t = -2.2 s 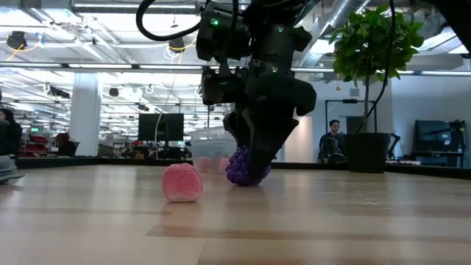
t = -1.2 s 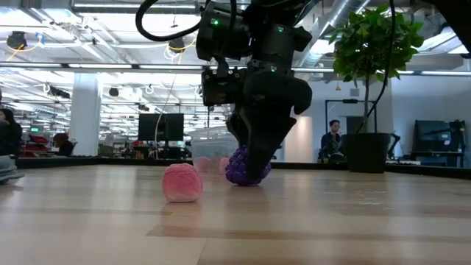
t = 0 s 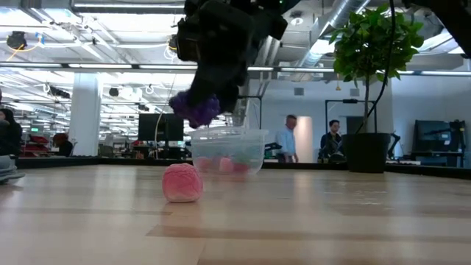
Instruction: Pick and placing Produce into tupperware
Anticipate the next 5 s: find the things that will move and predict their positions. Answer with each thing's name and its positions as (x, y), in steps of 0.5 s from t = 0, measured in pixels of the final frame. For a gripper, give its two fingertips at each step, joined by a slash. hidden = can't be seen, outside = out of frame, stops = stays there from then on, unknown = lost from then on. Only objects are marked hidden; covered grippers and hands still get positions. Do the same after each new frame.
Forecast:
purple toy grapes: (194, 108) (183, 88) (172, 69) (167, 45) (186, 17) (209, 8) (216, 18) (226, 57) (230, 82) (227, 91) (225, 108)
robot's right gripper: (192, 101)/(195, 124) (172, 67)/(175, 95) (162, 50)/(165, 82) (159, 24)/(160, 57) (178, 3)/(181, 31) outside/(203, 17) (208, 7)/(213, 26) (217, 54)/(224, 69) (220, 80)/(230, 92) (218, 94)/(229, 104) (213, 114)/(227, 122)

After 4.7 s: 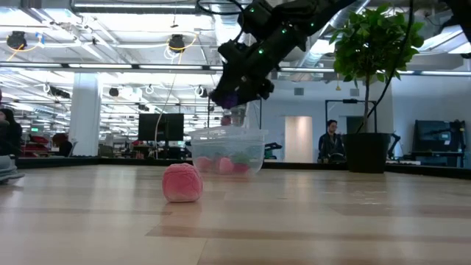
purple toy grapes: (226, 97) (224, 116) (224, 120) (230, 124) (231, 125) (231, 124) (230, 144) (226, 149) stops
robot's left gripper: outside outside outside outside outside outside outside outside outside outside (115, 44)/(110, 25)
robot's right gripper: (214, 98)/(227, 107) (211, 120)/(225, 127) (212, 120)/(227, 127) (220, 126)/(236, 131) (222, 128)/(238, 132) (221, 127)/(236, 132) (219, 127)/(237, 132) (223, 127)/(239, 133) (235, 113)/(248, 119) (249, 66)/(260, 76) (292, 5)/(300, 22)

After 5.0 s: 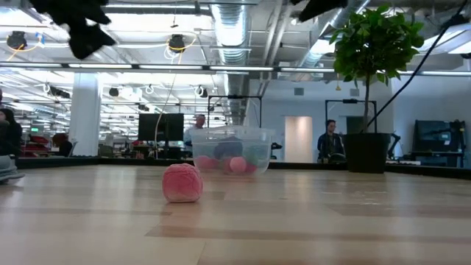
robot's left gripper: (115, 44)/(110, 25) (142, 48)/(134, 28) (164, 51)/(157, 27) (169, 53)/(163, 26) (166, 51)/(158, 17) (157, 52)/(149, 16) (152, 74)/(147, 44) (154, 80)/(144, 54) (185, 107)/(173, 90) (179, 103)/(162, 86) (183, 113)/(167, 99)
robot's right gripper: (292, 5)/(300, 22) outside outside outside outside outside/(338, 0) (357, 57)/(355, 78) (365, 10)/(346, 34) (359, 5)/(341, 31) (358, 24)/(340, 48) (358, 25)/(340, 49)

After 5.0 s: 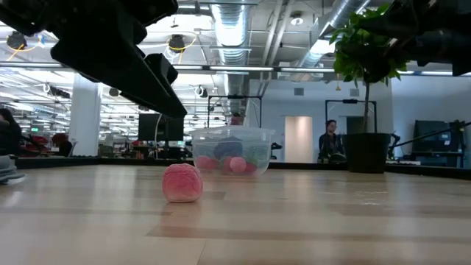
pink toy fruit: (183, 183) (183, 183) (185, 183) (197, 186) (202, 187) (207, 173) (215, 142) (228, 108) (233, 95) (232, 94) (235, 103)
robot's left gripper: (183, 113)/(167, 99) (186, 149)/(170, 139) (195, 167)/(175, 159) (212, 199)/(194, 194) (208, 201)/(195, 198) (206, 201)/(196, 199) (215, 162)/(210, 159) (234, 109)/(233, 106) (238, 92)/(239, 90) (234, 101)/(237, 100) (236, 105)/(239, 103)

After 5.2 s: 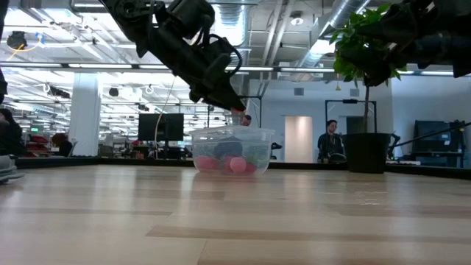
pink toy fruit: (238, 107) (237, 110) (238, 117) (241, 135) (244, 153) stops
robot's left gripper: (240, 110)/(243, 109) (239, 113)/(242, 111) (237, 114)/(242, 112) (239, 114)/(244, 111) (236, 90)/(240, 83) (189, 88)/(191, 78) (156, 84)/(157, 71) (147, 80)/(144, 71) (129, 24)/(123, 14) (122, 14)/(115, 3) (117, 8)/outside
robot's right gripper: (357, 30)/(340, 54) (357, 30)/(340, 53) (357, 30)/(340, 53) (357, 30)/(340, 53) (361, 26)/(342, 51) (359, 29)/(341, 53) (356, 38)/(340, 59) (359, 18)/(340, 37) (360, 16)/(346, 36) outside/(363, 19) outside/(369, 16)

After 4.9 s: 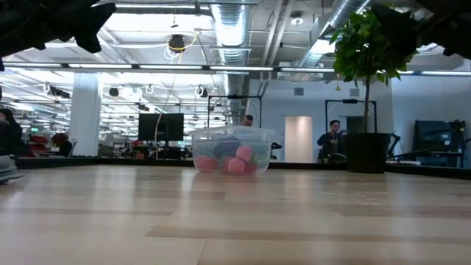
robot's left gripper: (118, 8)/outside (117, 8)/outside (118, 22)/(105, 12) (105, 41)/(84, 31) (106, 44)/(87, 33) (107, 44)/(88, 35) (109, 46)/(90, 37) (113, 51)/(96, 42) stops
robot's right gripper: outside/(371, 8) outside/(384, 2) (409, 12)/(379, 34) (403, 46)/(375, 63) (400, 42)/(374, 61) (393, 43)/(369, 59) (392, 48)/(368, 65) stops

